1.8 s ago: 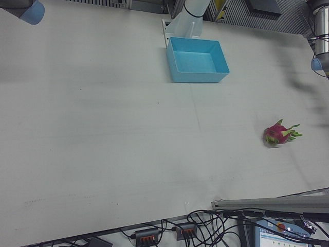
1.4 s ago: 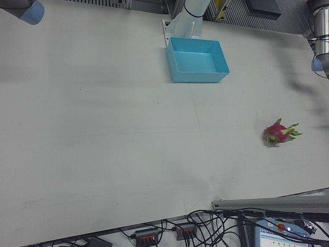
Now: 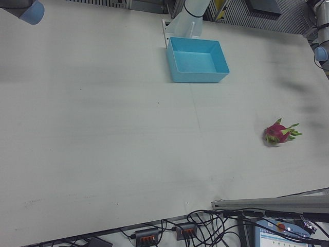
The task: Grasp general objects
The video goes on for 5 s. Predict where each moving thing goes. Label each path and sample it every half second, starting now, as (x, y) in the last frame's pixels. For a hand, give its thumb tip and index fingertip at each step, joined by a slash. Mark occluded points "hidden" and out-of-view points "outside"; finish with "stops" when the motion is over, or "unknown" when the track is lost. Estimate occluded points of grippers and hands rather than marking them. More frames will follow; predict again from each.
five-fingered robot hand: outside outside (303, 102)/(318, 131) (297, 102)/(314, 133) (289, 103)/(307, 135) (281, 103)/(300, 138) (275, 106)/(295, 141) (270, 109)/(290, 144) (264, 112)/(286, 147) (264, 112)/(285, 148) (264, 112)/(283, 147)

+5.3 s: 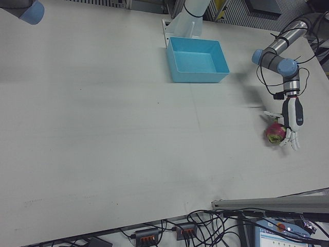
pink dragon fruit: (279, 133) (278, 129) (277, 126) (280, 125) (284, 123) (287, 112) (276, 97) (249, 79) (228, 66) (210, 55) (203, 51)
five-fingered robot hand: (264, 112)/(280, 146) (264, 112)/(279, 140) (264, 112)/(279, 135) (267, 111)/(285, 135) (269, 110)/(292, 134) (273, 97)/(298, 122) (265, 79)/(284, 105) (245, 56)/(250, 86) (229, 43)/(225, 70) (215, 36)/(204, 56) (211, 35)/(195, 50)

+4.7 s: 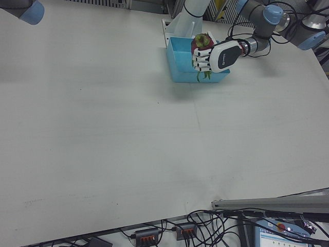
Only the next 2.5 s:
pink dragon fruit: (203, 51) (203, 52) (204, 53) (200, 53) (196, 52) (192, 52)
five-fingered robot hand: (209, 32)/(195, 50) (212, 36)/(196, 50) (215, 40)/(196, 49) (214, 37)/(196, 51) (213, 32)/(196, 52) (212, 29)/(195, 54)

